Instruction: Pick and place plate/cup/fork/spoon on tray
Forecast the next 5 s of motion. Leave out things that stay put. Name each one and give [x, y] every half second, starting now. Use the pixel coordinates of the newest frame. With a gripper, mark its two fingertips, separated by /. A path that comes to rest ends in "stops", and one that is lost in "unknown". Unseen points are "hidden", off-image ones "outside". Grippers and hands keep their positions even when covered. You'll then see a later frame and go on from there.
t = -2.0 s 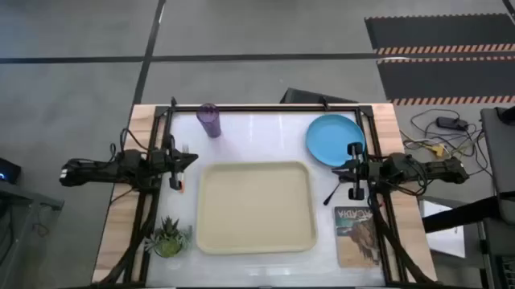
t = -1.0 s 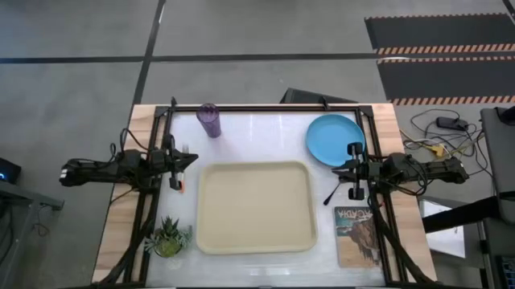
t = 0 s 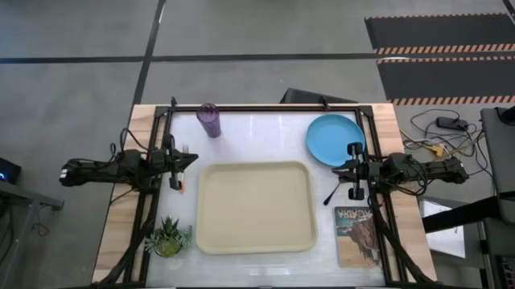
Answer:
robot's left gripper: [198, 156]/[198, 156] [198, 156]/[198, 156] [198, 156]/[198, 156] [198, 156]/[198, 156] [188, 148]/[188, 148] [165, 140]/[165, 140] [168, 140]/[168, 140] [168, 129]/[168, 129] stops
robot's right gripper: [327, 172]/[327, 172] [330, 167]/[330, 167] [330, 161]/[330, 161] [327, 155]/[327, 154] [312, 151]/[312, 151] [288, 140]/[288, 140] [257, 124]/[257, 124] [232, 113]/[232, 113] [217, 110]/[217, 110] [212, 117]/[212, 116] [212, 126]/[211, 118]

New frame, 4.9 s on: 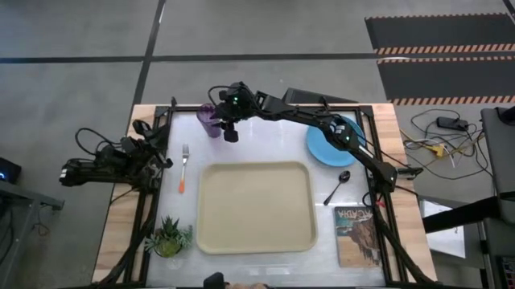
purple plastic cup: [209, 120] [209, 120] [209, 120] [209, 120] [209, 120] [209, 120] [210, 120] [214, 120] [220, 123] [226, 127] [244, 143]
robot's right gripper: [212, 124]/[212, 118] [213, 127]/[212, 117] [213, 124]/[213, 118] [213, 120]/[212, 118] [211, 120]/[211, 112] [213, 122]/[212, 112] [216, 125]/[215, 116] [217, 125]/[216, 121] [216, 124]/[216, 124] [224, 128]/[224, 128] [247, 161]/[247, 161]

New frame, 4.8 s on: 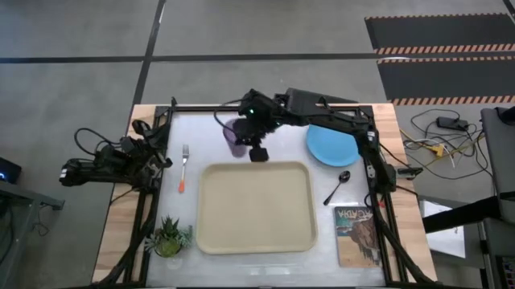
purple plastic cup: [236, 138] [257, 149] [279, 160] [296, 169] stops
robot's right gripper: [238, 145]/[238, 145] [257, 173]/[257, 173] [283, 173]/[283, 173] [289, 175]/[289, 175] [285, 177]/[288, 170] [285, 171]/[288, 162] [296, 143]/[301, 139] [326, 140]/[332, 137] [325, 156]/[331, 154] [321, 160]/[327, 157] [320, 161]/[326, 158]

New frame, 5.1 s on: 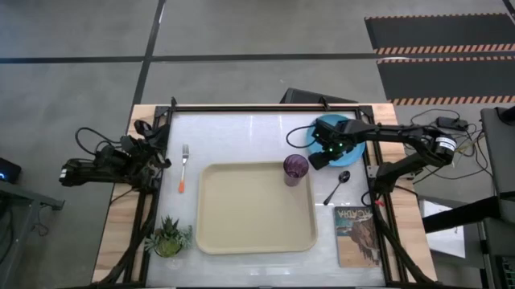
blue plate: [335, 140] [335, 141] [337, 142] [334, 138] [321, 122] [293, 111] [255, 130] [245, 169] [236, 204] stops
robot's right gripper: [320, 162]/[326, 159] [318, 163]/[322, 161] [320, 162]/[320, 162] [317, 151]/[318, 151] [307, 131]/[307, 131] [287, 118]/[287, 118] [252, 155]/[252, 155] [247, 205]/[247, 205] [248, 226]/[248, 226] [246, 228]/[246, 228] [247, 230]/[246, 225]

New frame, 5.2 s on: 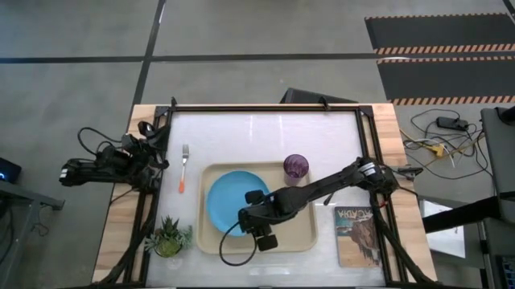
fork with orange handle: [183, 169] [183, 169] [183, 169] [183, 169] [183, 169] [183, 169] [183, 169] [184, 168] [187, 167] [193, 165] [202, 181]
robot's left gripper: [170, 126]/[170, 126] [169, 134]/[169, 134] [198, 131]/[198, 131] [207, 149]/[207, 149] [189, 167]/[189, 167] [189, 166]/[189, 166] [185, 171]/[191, 172] [184, 168]/[190, 168] [189, 166]/[189, 166] [196, 162]/[196, 162] [204, 182]/[204, 182]
robot's right gripper: [252, 228]/[250, 221] [269, 220]/[268, 215] [289, 216]/[288, 212] [309, 214]/[308, 210] [316, 210]/[315, 207] [319, 209]/[318, 206] stops

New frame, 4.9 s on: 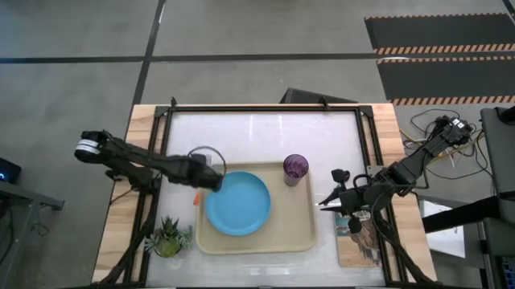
fork with orange handle: [202, 180] [205, 189] [208, 194] [208, 198] [210, 200] stops
robot's left gripper: [206, 180]/[206, 180] [210, 188]/[210, 189] [217, 195]/[217, 195] [212, 198]/[212, 198] [213, 201]/[214, 201] [213, 203]/[216, 203] [215, 177]/[217, 178] [217, 142]/[219, 145] [214, 142]/[216, 145] [201, 134]/[204, 136] [196, 132]/[199, 135]
robot's right gripper: [320, 209]/[319, 205] [320, 209]/[319, 206] [320, 209]/[319, 206] [320, 209]/[319, 206] [320, 209]/[319, 206] [320, 209]/[319, 206] [318, 211]/[317, 208] [326, 208]/[328, 207] [337, 192]/[339, 192] [337, 184]/[343, 185] [337, 183]/[345, 185]

